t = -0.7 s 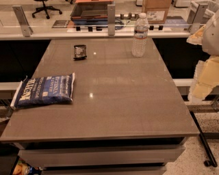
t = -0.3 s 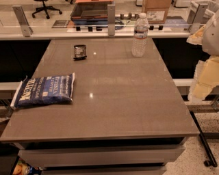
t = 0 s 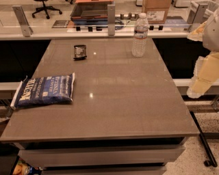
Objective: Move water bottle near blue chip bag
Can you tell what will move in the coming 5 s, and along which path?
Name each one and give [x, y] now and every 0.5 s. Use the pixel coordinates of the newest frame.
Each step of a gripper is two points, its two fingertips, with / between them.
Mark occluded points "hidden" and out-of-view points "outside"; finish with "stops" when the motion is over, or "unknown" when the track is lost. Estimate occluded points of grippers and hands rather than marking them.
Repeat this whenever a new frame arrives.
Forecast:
robot gripper with yellow fingers: [192, 97]/[190, 91] [188, 82]/[186, 76] [178, 72]/[177, 66] [166, 64]/[166, 59] [154, 60]/[154, 55] [152, 57]/[152, 52] [147, 50]/[148, 46] [142, 42]/[144, 38] [137, 37]/[139, 33] [132, 34]/[135, 29] [131, 31]/[135, 26]

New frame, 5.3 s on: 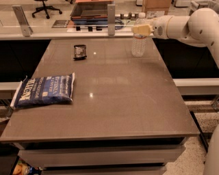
clear plastic water bottle: [140, 36] [139, 36] [139, 36] [138, 35] [138, 34] [132, 35] [119, 41] [105, 51] [93, 62] [87, 69] [86, 69]
robot gripper with yellow fingers: [132, 30]/[137, 24] [132, 30]/[137, 24] [132, 30]/[137, 24] [131, 28]/[136, 22] [131, 26]/[137, 20] [125, 28]/[130, 22] [109, 35]/[115, 27] [93, 45]/[99, 37] [81, 56]/[87, 48] [73, 61]/[80, 53] [72, 62]/[78, 54]

